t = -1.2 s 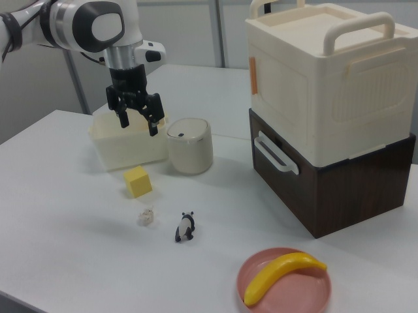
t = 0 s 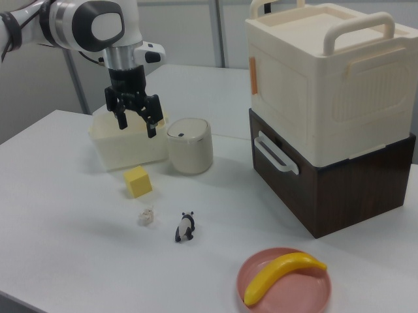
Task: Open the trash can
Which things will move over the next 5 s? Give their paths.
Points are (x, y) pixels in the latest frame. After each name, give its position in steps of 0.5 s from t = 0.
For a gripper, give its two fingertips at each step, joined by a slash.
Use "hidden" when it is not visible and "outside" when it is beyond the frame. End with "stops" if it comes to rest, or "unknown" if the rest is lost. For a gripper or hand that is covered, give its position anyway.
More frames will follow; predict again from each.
gripper: (152, 136)/(125, 128) (151, 136)/(125, 129) (151, 136)/(125, 129) (152, 137)/(126, 130) (175, 134)/(151, 127) (188, 135)/(179, 132) (180, 124)/(179, 124) (175, 133)/(174, 132) (176, 132)/(176, 132) (174, 133)/(173, 132) (175, 134)/(171, 133)

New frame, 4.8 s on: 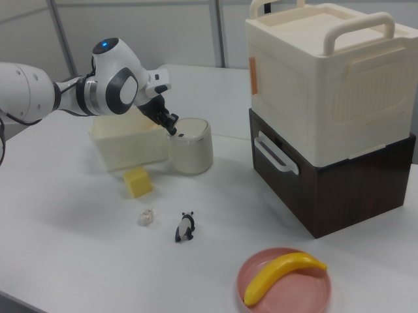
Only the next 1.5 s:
small white trash can: (189, 146) (188, 143) (187, 140) (186, 137)
gripper: (174, 132)/(173, 132) (172, 136)/(162, 133) (159, 142)/(138, 137) (154, 142)/(128, 140)

